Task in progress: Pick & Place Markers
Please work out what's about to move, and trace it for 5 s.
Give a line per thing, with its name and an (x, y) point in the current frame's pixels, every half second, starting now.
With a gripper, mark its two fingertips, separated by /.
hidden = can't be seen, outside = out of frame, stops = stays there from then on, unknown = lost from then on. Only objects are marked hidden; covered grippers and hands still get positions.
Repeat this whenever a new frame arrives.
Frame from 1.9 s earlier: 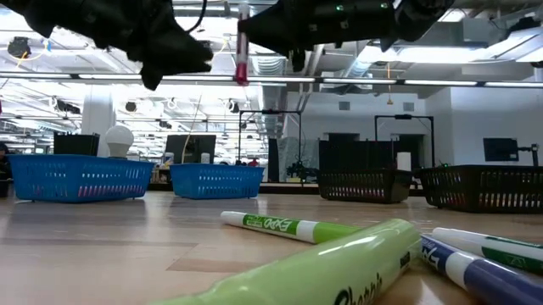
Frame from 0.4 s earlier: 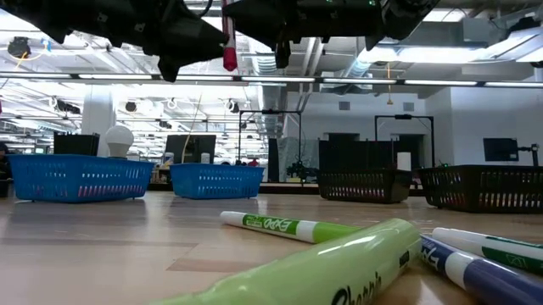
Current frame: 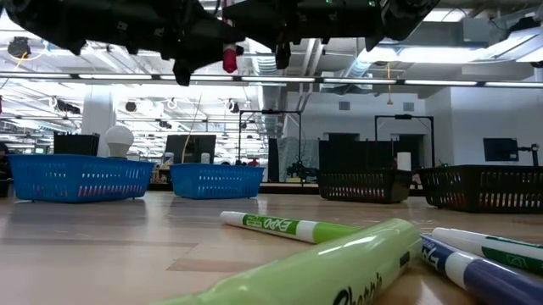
red-capped marker: (229, 33) (229, 40) (220, 91) (208, 133) hidden hidden hidden hidden hidden hidden hidden
light green Expo marker: (305, 230) (305, 230) (305, 230) (305, 230) (305, 230) (305, 230) (305, 230) (305, 222) (305, 208) (344, 137) (387, 120)
robot's left gripper: (242, 50)/(243, 39) (248, 57)/(249, 52) (233, 108)/(235, 106) (213, 149)/(217, 148) (209, 171)/(215, 169) (223, 124)/(229, 117) (224, 98)/(225, 89) stops
robot's right gripper: (224, 12)/(224, 19) (225, 22)/(226, 29) (249, 88)/(257, 96) (256, 91)/(266, 101) (256, 91)/(265, 101) (248, 81)/(251, 99) (252, 141)/(259, 153) (249, 225)/(263, 221) (258, 234)/(262, 231) (316, 135)/(317, 135) (369, 129)/(370, 127)

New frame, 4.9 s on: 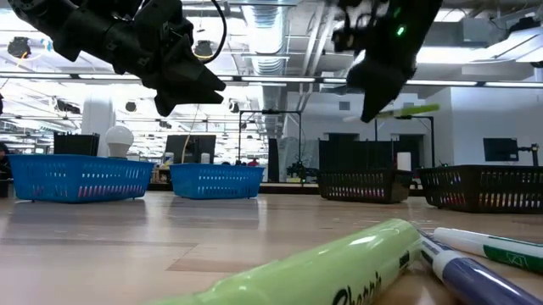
light green Expo marker: (391, 114) (372, 144) hidden hidden hidden hidden hidden hidden hidden hidden hidden
dark green Expo marker: (495, 249) (495, 249) (495, 249) (495, 249) (495, 249) (495, 249) (495, 249) (495, 249) (502, 244) (469, 202) (468, 203)
robot's right gripper: (366, 120)/(367, 118) (354, 149)/(355, 147) (342, 157)/(345, 155) (331, 160)/(335, 159) (352, 153)/(358, 158) (461, 142)/(469, 151) (483, 170)/(493, 180) (464, 220)/(477, 231) (480, 275)/(482, 277) (414, 168)/(414, 169) (415, 138)/(415, 139)

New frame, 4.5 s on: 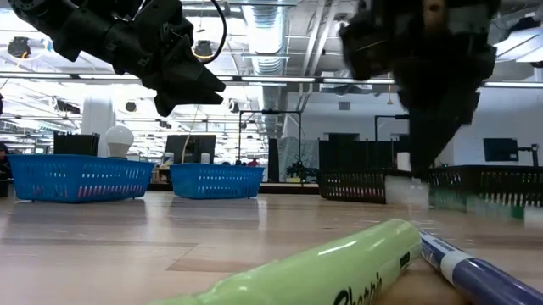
dark green Expo marker: (469, 202) (468, 203) (466, 203) (465, 203) (374, 149) hidden hidden hidden hidden hidden hidden
blue Expo marker: (468, 272) (468, 272) (468, 272) (468, 272) (468, 272) (468, 272) (468, 272) (468, 272) (436, 273) (396, 273) (362, 246)
yellow Sharpie highlighter: (312, 275) (312, 275) (312, 275) (312, 275) (312, 275) (312, 275) (312, 275) (312, 275) (296, 275) (277, 275) (240, 260)
robot's right gripper: (414, 168)/(414, 169) (415, 138)/(415, 139) (520, 240)/(507, 233) (464, 211)/(463, 210) (353, 130)/(353, 129) (360, 176)/(362, 174) (355, 159)/(359, 157) (390, 138)/(376, 143) (436, 106)/(392, 118) (438, 166)/(391, 170) (422, 288)/(379, 278)

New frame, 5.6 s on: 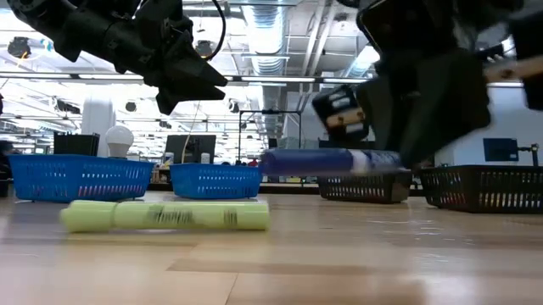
blue Expo marker: (333, 162) (340, 147) hidden hidden hidden hidden hidden hidden hidden hidden hidden
yellow Sharpie highlighter: (165, 216) (182, 205) (193, 197) (197, 195) (197, 195) (197, 195) (197, 195) (198, 187) (195, 148) (157, 111) (129, 124)
robot's left gripper: (224, 95)/(225, 85) (224, 96)/(225, 86) (222, 93)/(222, 81) (221, 93)/(221, 81) (205, 143)/(205, 132) (212, 166)/(213, 164) (199, 181)/(201, 181) (193, 202)/(195, 204) (209, 144)/(210, 142) (158, 115)/(160, 112) (126, 130)/(129, 128)
robot's right gripper: (399, 170)/(388, 171) (354, 127)/(353, 126) (371, 169)/(372, 168) (369, 169)/(372, 166) (352, 80)/(353, 84) (319, 38)/(319, 44) (316, 45)/(316, 50) (316, 45)/(317, 50) (316, 46)/(317, 51) (318, 48)/(318, 53) (319, 50)/(319, 55)

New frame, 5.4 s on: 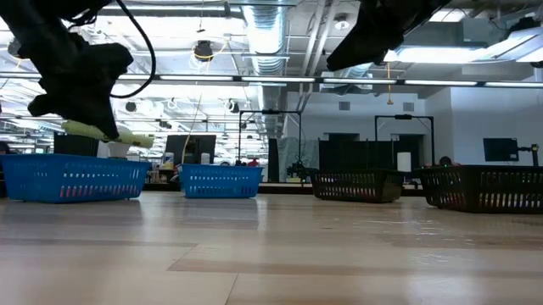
robot's left gripper: (110, 140)/(114, 138) (88, 167)/(93, 165) (94, 165)/(102, 162) (97, 163)/(106, 160) (126, 128)/(133, 124) (139, 44)/(141, 35) (151, 48)/(153, 38) (140, 77)/(145, 69) (138, 87)/(142, 79) (145, 86)/(146, 79) (148, 94)/(148, 90)
robot's right gripper: (328, 64)/(328, 68) (330, 60)/(330, 65) (330, 59)/(330, 64) (327, 54)/(327, 60) (313, 21)/(314, 28) outside outside (437, 16)/(432, 26) (427, 38)/(422, 47) (426, 50)/(420, 58) (425, 54)/(420, 62)

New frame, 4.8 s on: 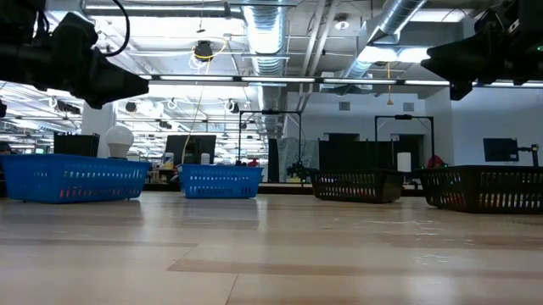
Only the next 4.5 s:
robot's left gripper: (148, 89)/(147, 84) (149, 100)/(148, 96) stops

